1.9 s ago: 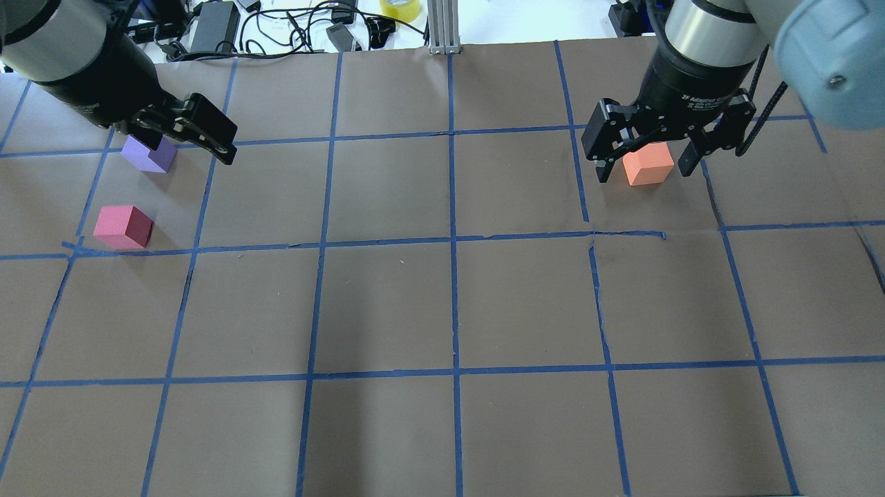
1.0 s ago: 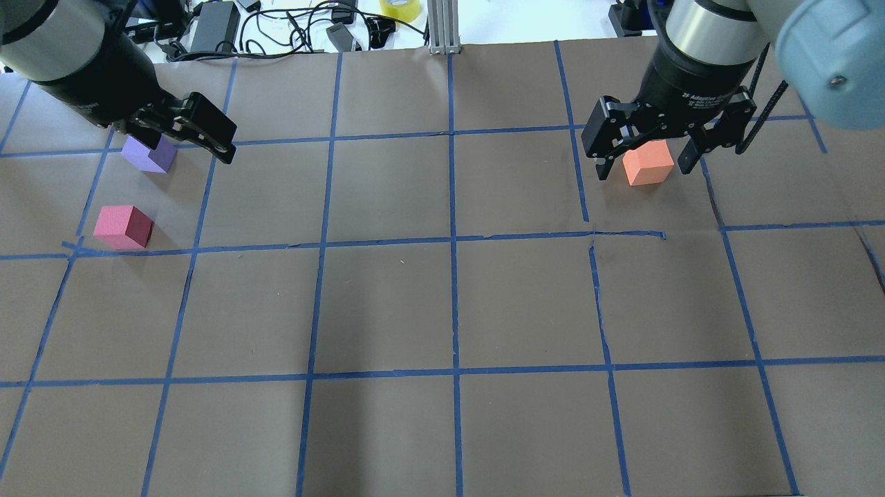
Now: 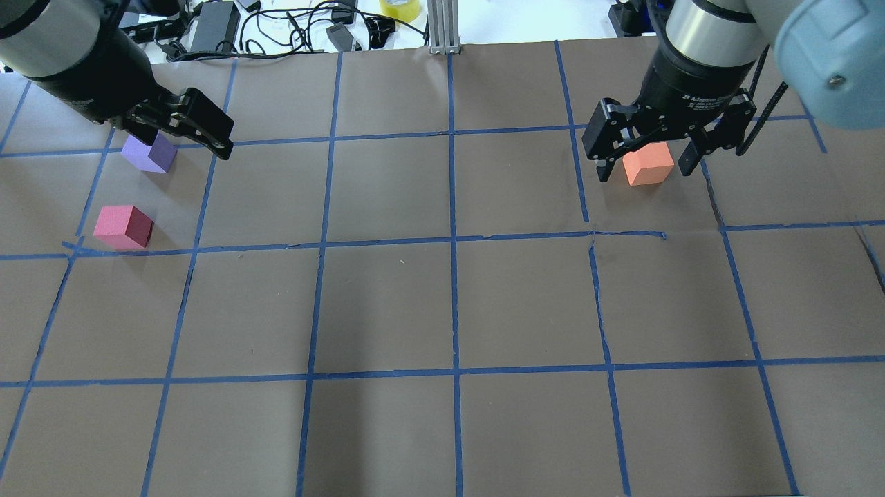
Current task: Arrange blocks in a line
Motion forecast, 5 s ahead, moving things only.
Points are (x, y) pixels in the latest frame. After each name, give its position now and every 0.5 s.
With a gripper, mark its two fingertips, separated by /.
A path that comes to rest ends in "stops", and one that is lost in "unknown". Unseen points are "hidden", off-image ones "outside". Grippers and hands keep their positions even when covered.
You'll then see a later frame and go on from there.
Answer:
orange block: (647, 162) (647, 162) (647, 162) (647, 162) (647, 162) (647, 162) (647, 162) (647, 162) (647, 161) (610, 141) (515, 146)
robot's left gripper: (156, 140)/(225, 153) (144, 136)/(214, 151) (142, 135)/(211, 151) (150, 135)/(218, 151) (156, 135)/(225, 149) (167, 137)/(238, 144) (177, 143)/(249, 143) (180, 158)/(253, 160) (179, 176)/(252, 178) stops
robot's right gripper: (605, 174)/(681, 169) (612, 168)/(686, 162) (629, 147)/(695, 131) (658, 147)/(710, 127) (660, 135)/(706, 118) (651, 139)/(697, 125) (638, 145)/(682, 133) (630, 157)/(672, 146) (631, 162)/(662, 155) (602, 139)/(632, 135) (503, 138)/(535, 139)

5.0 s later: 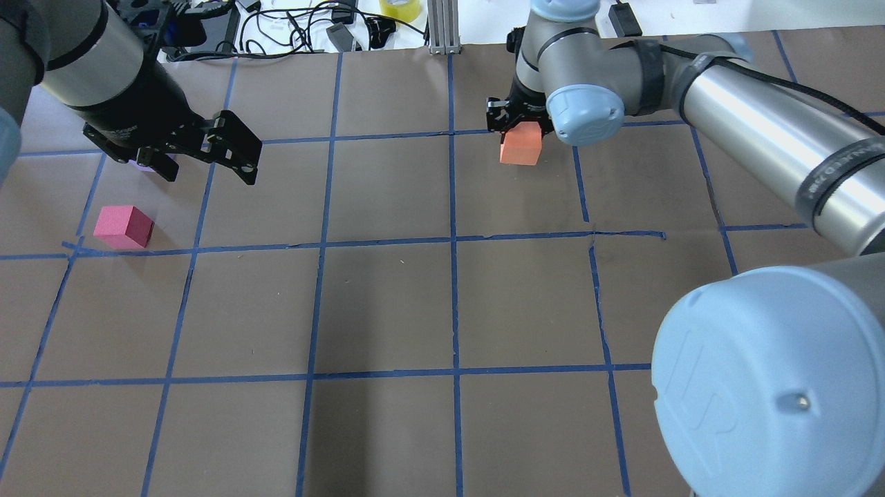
orange block: (521, 144) (457, 165) (434, 179) (424, 185) (423, 185) (423, 185) (423, 185) (423, 185) (422, 185) (421, 185) (400, 187)
robot's left gripper: (180, 176)/(252, 178) (180, 178)/(252, 180) (180, 178)/(252, 181) (179, 173)/(251, 177) (180, 172)/(251, 175) (208, 176)/(275, 175) (291, 162)/(348, 158) (360, 168)/(408, 164) (394, 172)/(439, 167) (398, 176)/(440, 173) (394, 152)/(407, 152)
robot's right gripper: (511, 137)/(543, 137) (443, 159)/(474, 162) (420, 174)/(450, 178) (415, 181)/(444, 184) (405, 169)/(450, 175) (430, 132)/(483, 135) (549, 87)/(613, 82) (604, 86)/(671, 81) (616, 130)/(686, 125) (617, 133)/(688, 129) (597, 122)/(668, 122)

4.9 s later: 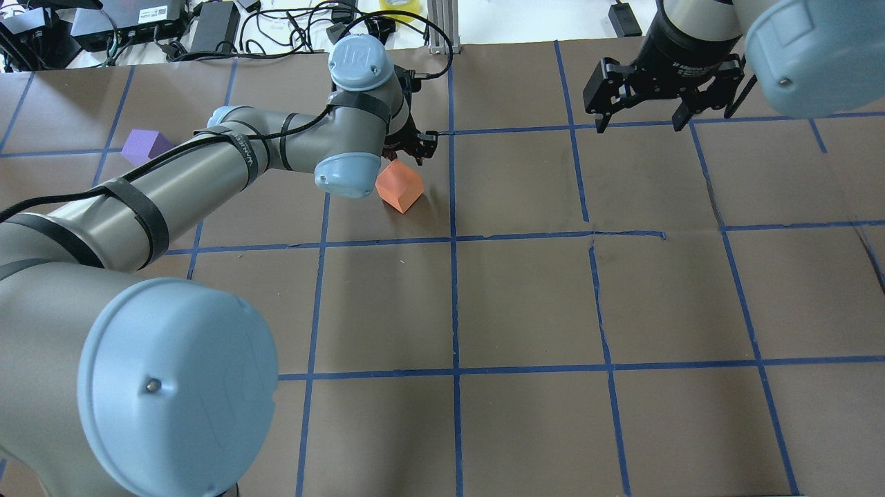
orange block: (400, 186) (400, 190) (400, 192) (400, 192) (400, 192) (397, 195) (386, 183) (283, 244) (165, 340) (117, 432) (100, 464)
robot's left gripper: (395, 154)/(411, 155) (362, 138)/(362, 138) (379, 149)/(387, 147) (371, 177)/(408, 154) (368, 198)/(405, 171) (373, 195)/(399, 179) (369, 184)/(393, 172) (301, 154)/(326, 148) (204, 133)/(204, 133) (182, 134)/(182, 134) (175, 151)/(175, 151)
robot's right gripper: (598, 123)/(669, 122) (597, 119)/(667, 120) (603, 130)/(674, 130) (618, 136)/(692, 134) (613, 142)/(687, 141) stops

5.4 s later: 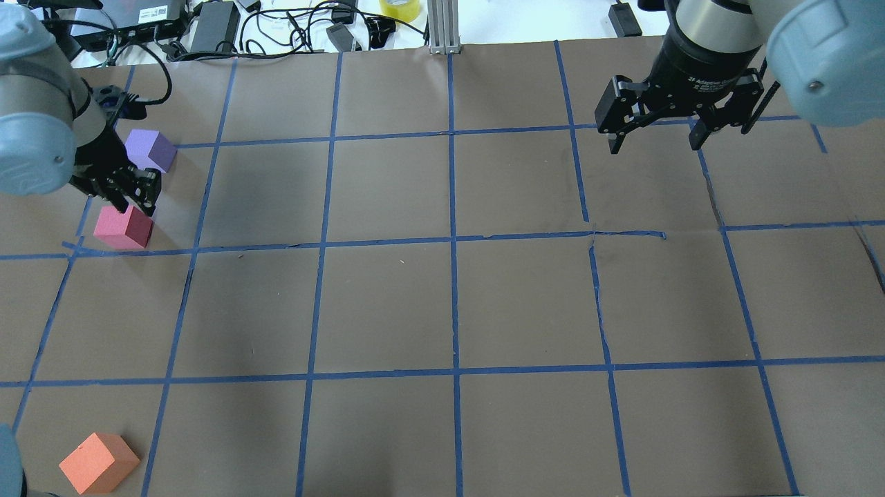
robot's left gripper: (133, 209)/(146, 210) (62, 306)/(102, 302) (57, 357)/(93, 346) (2, 392)/(58, 373) outside/(46, 388) (27, 435)/(80, 398) (41, 449)/(92, 409) (53, 458)/(100, 416) (70, 459)/(113, 417) (66, 465)/(108, 423) (67, 469)/(108, 427)

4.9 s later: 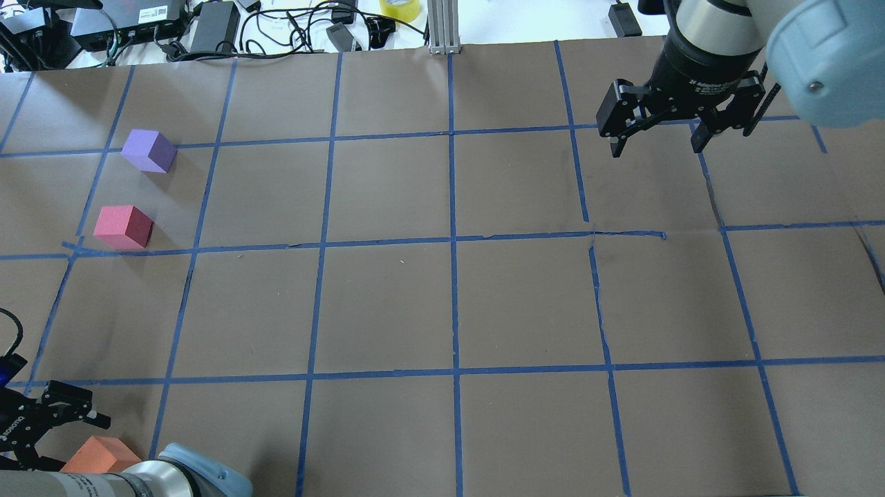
orange block: (101, 467) (101, 467) (101, 467) (101, 467) (101, 467) (101, 467) (101, 467) (103, 466) (120, 465) (107, 463) (9, 397)
robot's left gripper: (67, 468)/(108, 426) (65, 476)/(105, 432) (69, 480)/(107, 436) (71, 478)/(108, 434) (72, 478)/(108, 434) (71, 476)/(106, 435) (72, 475)/(106, 435) (75, 474)/(108, 434) (114, 470)/(133, 445) (82, 461)/(100, 440) outside

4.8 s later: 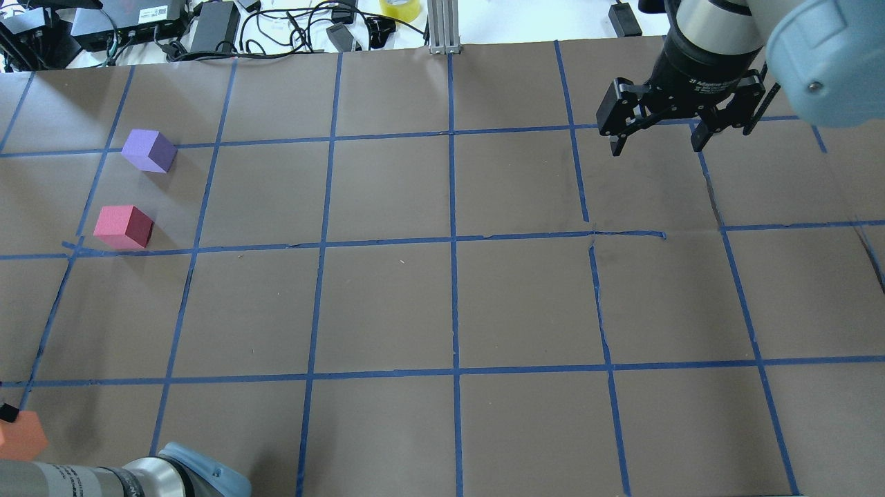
orange block: (17, 438) (3, 330) (26, 227) (74, 165) (98, 130) (108, 141) (111, 152) (116, 161) (126, 177) (129, 183) (129, 193)
robot's left gripper: (1, 440)/(23, 420) outside (9, 210)/(33, 216) (74, 143)/(94, 154) (93, 111)/(113, 122) (98, 126)/(118, 133) (101, 138)/(121, 143) (110, 150)/(129, 155) (118, 164)/(137, 169) (120, 169)/(139, 172) (116, 171)/(142, 175)

